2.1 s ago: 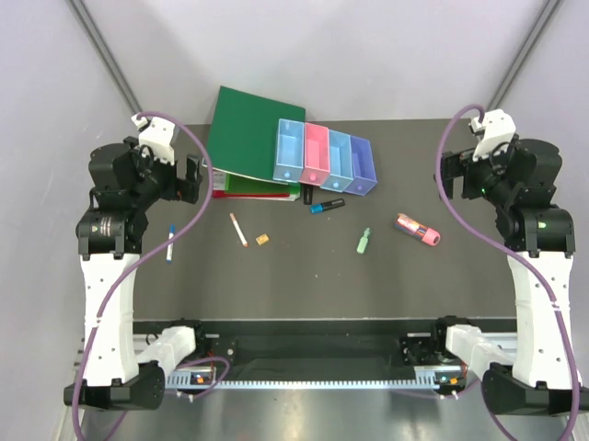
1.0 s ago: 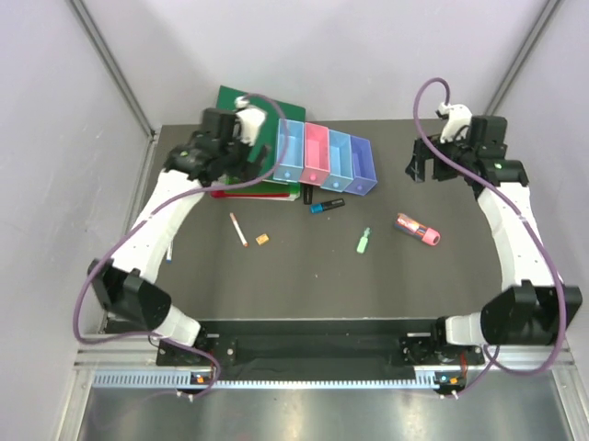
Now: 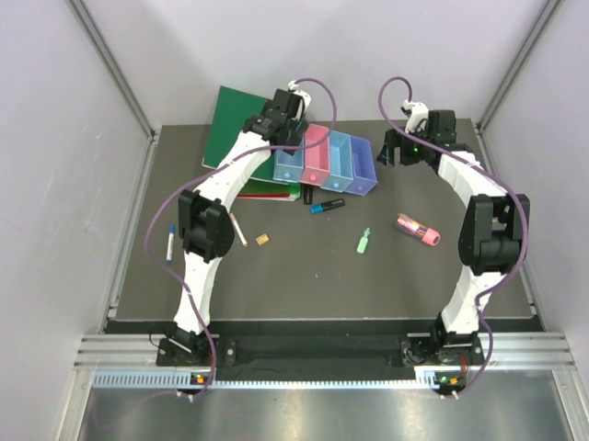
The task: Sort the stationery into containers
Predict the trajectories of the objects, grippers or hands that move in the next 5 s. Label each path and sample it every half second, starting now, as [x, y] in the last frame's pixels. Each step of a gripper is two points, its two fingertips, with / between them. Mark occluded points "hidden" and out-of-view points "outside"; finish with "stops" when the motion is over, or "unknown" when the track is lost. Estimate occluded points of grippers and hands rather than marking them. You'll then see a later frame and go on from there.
four-bin pastel organizer: [325, 158] [325, 158] [324, 159] [322, 159] [324, 159] [333, 158] [348, 153] [366, 155] [373, 161] [376, 164] [376, 167]
robot's left gripper: [263, 133]/[286, 146] [267, 137]/[285, 146] [271, 143]/[283, 150] [276, 143]/[277, 143] [278, 143]/[279, 144] [286, 145]/[288, 146] [299, 142]/[300, 143] [320, 150]/[321, 151] [324, 159]/[326, 159] [323, 164]/[329, 168] [324, 168]/[337, 178]
robot's right gripper: [378, 159]/[399, 154] [364, 163]/[380, 159] [360, 166]/[367, 165] [363, 165]/[365, 165] [365, 165]/[367, 165] [374, 165]/[376, 164] [393, 152]/[395, 151] [416, 150]/[418, 150] [420, 154]/[421, 154] [419, 155]/[420, 155] [407, 158]/[422, 153]

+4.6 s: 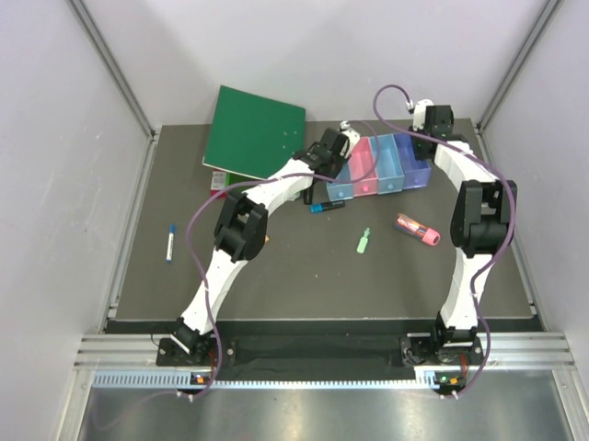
dark green binder: [255, 135] [255, 135] [255, 135] [255, 135] [255, 135] [253, 136] [251, 136] [249, 137] [248, 137] [235, 138] [200, 140]
red and green folder stack: [258, 167] [258, 167] [258, 167] [258, 167] [257, 167] [256, 167] [255, 167] [253, 167] [252, 167] [240, 167] [208, 168]
robot's left gripper: [323, 168]/[332, 174] [324, 167]/[337, 178] [323, 163]/[338, 175] [319, 144]/[337, 158] [290, 132]/[307, 145] [281, 134]/[297, 147] [284, 135]/[301, 148] [289, 139]/[307, 152] [286, 147]/[303, 160] [271, 146]/[288, 159] [231, 144]/[249, 155]
robot's right gripper: [417, 153]/[421, 152] [405, 161]/[421, 155] [401, 163]/[424, 153] [400, 151]/[425, 141] [406, 145]/[432, 136] stops

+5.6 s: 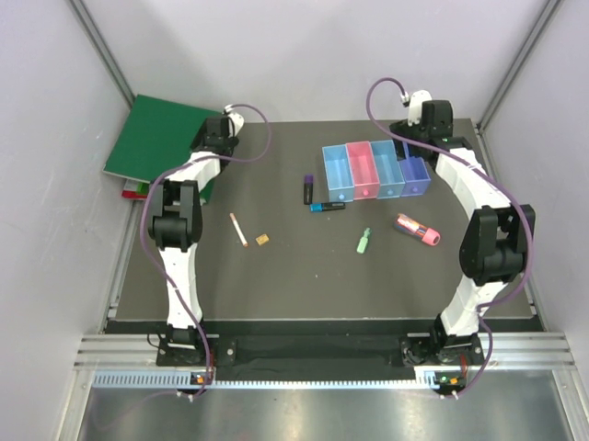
purple-capped black highlighter: [308, 189] [308, 189] [308, 189] [308, 189] [308, 189] [305, 187] [306, 179] [322, 155] [352, 153] [364, 159] [361, 167]
robot's left gripper: [195, 145]/[214, 155] [215, 144]/[235, 155] [266, 145]/[285, 157] [290, 175]/[309, 183] [299, 188]/[316, 196] [305, 190]/[307, 190] [294, 186]/[299, 187] [319, 156]/[325, 156] [350, 150]/[356, 150] [362, 163]/[368, 163] [360, 160]/[369, 161]
robot's right gripper: [400, 149]/[427, 141] [398, 150]/[425, 141] [397, 155]/[424, 145] [398, 155]/[425, 145] [398, 156]/[425, 145] [397, 154]/[424, 144] [397, 155]/[425, 144] [401, 154]/[429, 143] [422, 152]/[452, 147] [426, 157]/[457, 153] [432, 157]/[463, 153]

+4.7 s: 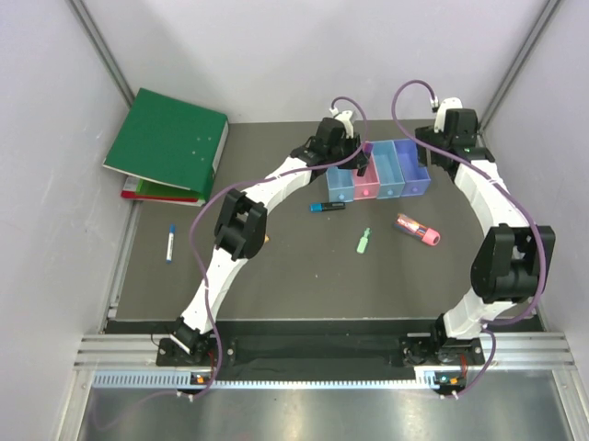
purple-capped black highlighter: [364, 160] [359, 170] [355, 173] stops
blue-capped black highlighter: [328, 207] [328, 207] [328, 207] [328, 207] [327, 208] [327, 209] [327, 209] [327, 209] [327, 209] [333, 217] [341, 228]
robot's left gripper: [362, 162]/[367, 162] [358, 160]/[370, 161] [344, 158]/[356, 162] [319, 169]/[329, 181] [316, 210]/[322, 223] [318, 205]/[323, 218] [322, 211]/[323, 215] [308, 198]/[310, 202] [314, 181]/[317, 184] [322, 200]/[324, 203] [328, 217]/[329, 219]

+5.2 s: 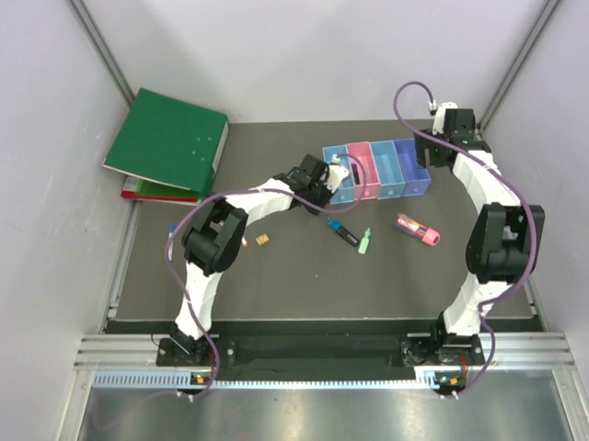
four-bin pastel organizer: [376, 170] [376, 170] [377, 170] [377, 170] [375, 170] [366, 172] [347, 180] [332, 185] stops
purple-capped black highlighter: [355, 173] [355, 173] [355, 173] [355, 173] [354, 173] [346, 176] [327, 183] [313, 188] stops
robot's left gripper: [320, 207]/[321, 209] [310, 175]/[315, 178] [316, 169]/[328, 174] [320, 170]/[331, 174] [326, 168]/[330, 170] [320, 167]/[323, 168] [297, 179]/[299, 180] [282, 180]/[288, 183] [281, 180]/[293, 185] [264, 159]/[291, 172] [235, 164]/[264, 183]
robot's right gripper: [422, 162]/[451, 157] [419, 169]/[446, 164] [419, 166]/[445, 162] [420, 167]/[438, 165] [417, 167]/[423, 166] [413, 168]/[415, 167] [391, 176]/[393, 175] [378, 184]/[381, 182] [366, 188]/[382, 179] [365, 181]/[387, 165] [350, 223]/[364, 205]

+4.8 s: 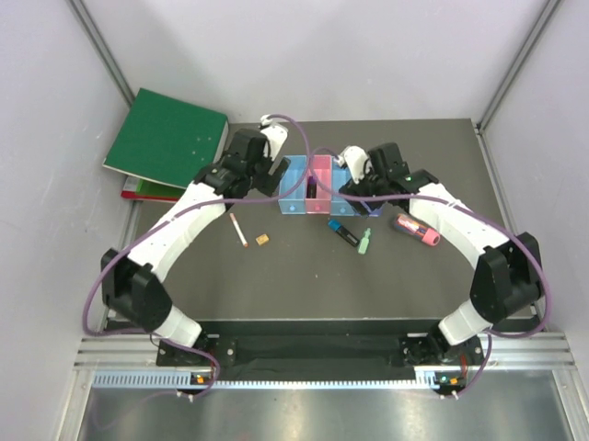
blue-capped black highlighter: [343, 232] [343, 232] [341, 233] [339, 238] [319, 209] [318, 176] [323, 182] [326, 186] stops
robot's left gripper: [241, 163]/[270, 180] [235, 175]/[263, 194] [233, 178]/[261, 196] [229, 177]/[258, 195] [225, 176]/[254, 195] [216, 176]/[246, 193] [216, 177]/[246, 194] [221, 191]/[250, 205] [210, 210]/[240, 217] [226, 219]/[252, 222] [234, 220]/[252, 221]
robot's right gripper: [355, 208]/[372, 190] [343, 239]/[355, 221] [338, 233]/[341, 229] [336, 237]/[338, 234] [316, 209]/[319, 206] [317, 170]/[321, 168] [321, 171]/[325, 170] [317, 172]/[332, 166] [330, 153]/[347, 141] [346, 163]/[364, 148] [351, 166]/[369, 151]

